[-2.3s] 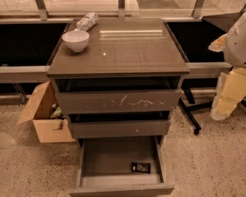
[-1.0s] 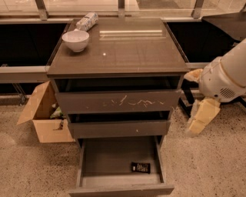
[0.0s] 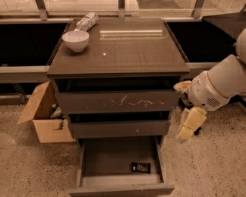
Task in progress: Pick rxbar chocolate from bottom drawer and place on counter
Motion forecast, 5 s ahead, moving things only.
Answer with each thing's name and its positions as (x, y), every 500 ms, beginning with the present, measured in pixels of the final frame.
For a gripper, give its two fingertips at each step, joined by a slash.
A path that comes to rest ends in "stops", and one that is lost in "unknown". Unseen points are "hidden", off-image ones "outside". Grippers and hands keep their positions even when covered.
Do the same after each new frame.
robot gripper: (175, 87)/(180, 141) (163, 108)/(169, 155) (154, 125)/(158, 169) (151, 129)/(156, 172) (148, 136)/(155, 175) (145, 145)/(154, 178) (143, 148)/(152, 179) (143, 149)/(151, 180) (143, 149)/(149, 180) (141, 150)/(148, 181) (142, 150)/(147, 181)

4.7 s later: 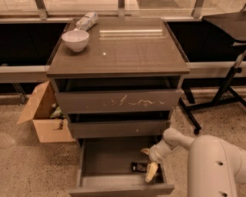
robot gripper: (141, 150)/(147, 181) (142, 150)/(147, 181) (143, 150)/(146, 181) (143, 150)/(146, 181) (143, 150)/(146, 180) (141, 151)/(144, 181) (141, 155)/(141, 179) (139, 157)/(139, 175) (138, 160)/(139, 171) (138, 160)/(139, 171) (136, 159)/(138, 171)

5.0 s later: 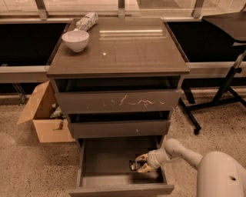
black rxbar chocolate bar: (138, 165) (138, 165) (137, 164) (137, 159) (137, 154) (137, 149) (137, 142) (134, 140) (131, 130) (129, 122) (136, 109)
robot gripper: (136, 159)/(138, 171) (135, 159)/(138, 171) (134, 158)/(137, 170) (133, 153)/(137, 165) (132, 148)/(137, 161) (132, 142)/(137, 156) (131, 135)/(138, 150) (128, 132)/(135, 147) (124, 123)/(133, 139) (122, 114)/(132, 131) (129, 100)/(139, 118)

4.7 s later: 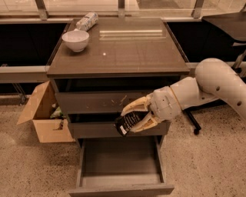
black rxbar chocolate bar: (129, 122) (139, 102) (147, 86) (152, 74) (150, 63) (149, 52) (150, 48) (151, 45) (149, 41) (152, 37) (155, 33)
robot gripper: (122, 114)/(132, 131) (132, 93)/(142, 112) (140, 77)/(150, 96) (144, 65)/(154, 85) (143, 54)/(152, 73) (144, 43)/(151, 62) (147, 38)/(151, 58) (148, 35)/(151, 54) (146, 32)/(148, 50) (150, 28)/(150, 45) (153, 25)/(152, 40)

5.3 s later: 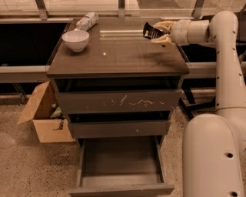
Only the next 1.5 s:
black rxbar chocolate bar: (155, 34) (155, 39) (151, 50) (151, 50)
robot gripper: (153, 26)/(151, 41) (157, 26)/(153, 43) (160, 24)/(153, 49) (170, 12)/(157, 53)

